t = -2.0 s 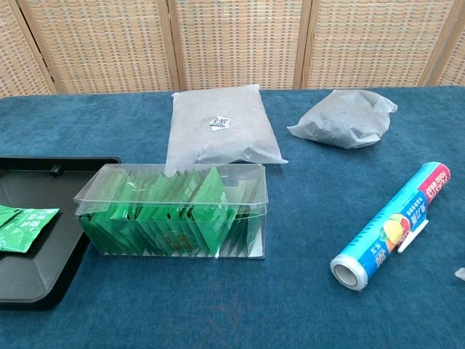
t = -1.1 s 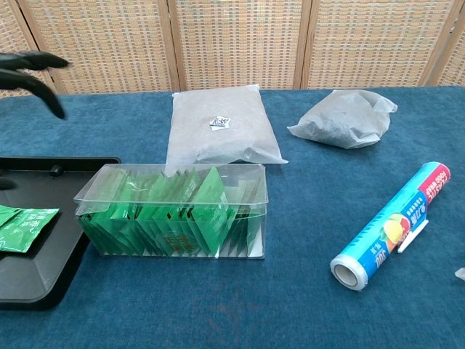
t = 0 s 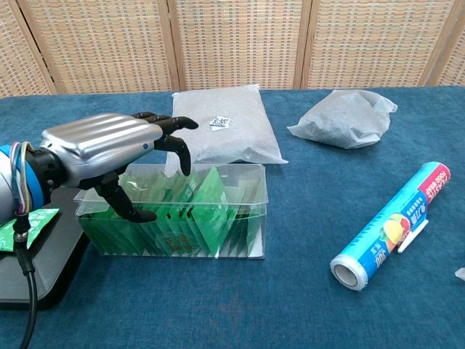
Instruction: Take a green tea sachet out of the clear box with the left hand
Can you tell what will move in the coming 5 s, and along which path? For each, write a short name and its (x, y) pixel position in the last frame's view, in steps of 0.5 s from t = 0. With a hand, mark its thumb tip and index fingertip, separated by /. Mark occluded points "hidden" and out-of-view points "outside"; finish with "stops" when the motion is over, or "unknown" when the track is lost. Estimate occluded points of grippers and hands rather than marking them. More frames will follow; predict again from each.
clear plastic tea box: (173, 210) (173, 210) (173, 208) (172, 202) (172, 197) (173, 193) (171, 199) (169, 207) stops
green tea sachet: (211, 210) (211, 210) (211, 210) (210, 210) (210, 210) (210, 210) (209, 215) (208, 221) stops
left robot hand: (155, 217)/(187, 174) (161, 195)/(182, 176) (162, 170)/(177, 167) (158, 146)/(172, 146) (154, 127)/(167, 130) (157, 120)/(166, 126) (157, 128)/(168, 123) (154, 136)/(174, 103) (145, 111)/(174, 81) (121, 178)/(144, 161) (123, 193)/(144, 177)

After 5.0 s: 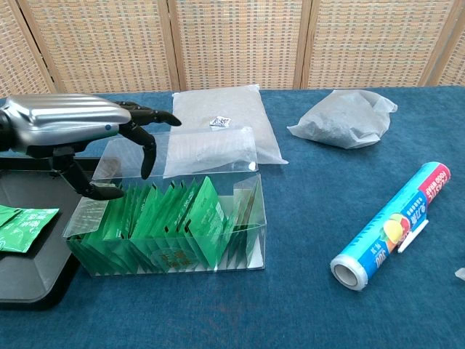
left robot hand: (123, 193)/(144, 177) (151, 191)/(171, 175) (177, 191)/(194, 176) (193, 195)/(210, 180) (196, 193)/(213, 179) (195, 189)/(210, 175) (195, 194)/(210, 180) (198, 198)/(212, 185) (202, 200)/(213, 188) (206, 197)/(216, 186) (206, 200)/(216, 189)

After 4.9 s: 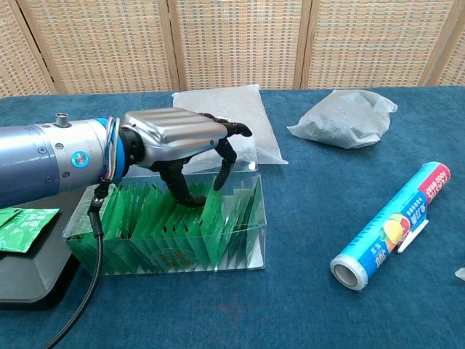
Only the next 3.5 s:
green tea sachet: (213, 221) (214, 221) (215, 220) (215, 209) (216, 167) (180, 124) (62, 116) (1, 214)
left robot hand: (206, 201)/(217, 189) (209, 198)/(215, 191) (209, 195)/(212, 191) (210, 186)/(211, 181) (199, 140)/(200, 135) (154, 90)/(156, 84) (30, 84)/(31, 79) outside

